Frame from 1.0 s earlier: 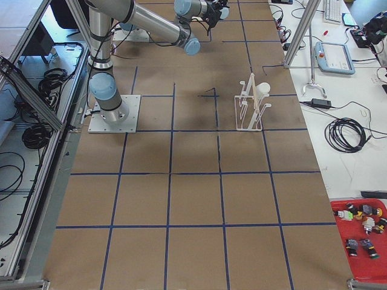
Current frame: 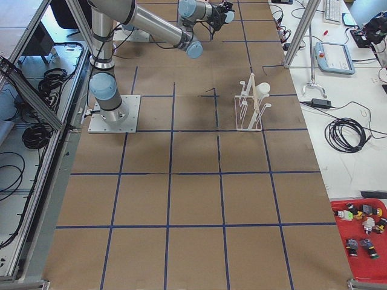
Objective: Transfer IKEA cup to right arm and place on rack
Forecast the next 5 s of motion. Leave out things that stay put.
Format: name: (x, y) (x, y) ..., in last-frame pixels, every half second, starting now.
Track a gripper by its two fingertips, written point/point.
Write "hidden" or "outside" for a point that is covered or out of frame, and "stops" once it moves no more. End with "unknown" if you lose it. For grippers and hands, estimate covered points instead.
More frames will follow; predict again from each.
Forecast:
light blue cup: (227, 18) (239, 32) (252, 46) (263, 60) (268, 75) (274, 89) (274, 99) (268, 105) (266, 108) stops
robot's left gripper: (220, 0)/(208, 1) outside outside outside outside outside outside stops
robot's right gripper: (234, 12)/(228, 23) (248, 22)/(244, 34) (259, 34)/(258, 47) (271, 55)/(273, 66) (286, 75)/(288, 85) (286, 87)/(288, 98) (280, 93)/(281, 103) (277, 95)/(278, 106) (276, 92)/(277, 107) (277, 83)/(278, 98) (268, 70)/(269, 85)

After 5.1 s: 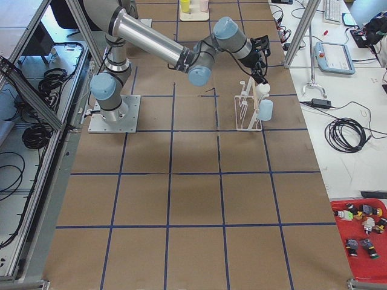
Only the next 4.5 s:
robot's right gripper: (265, 68)/(266, 83) (243, 52)/(244, 66) (215, 41)/(216, 54) (202, 43)/(201, 55) (205, 43)/(206, 55) stops

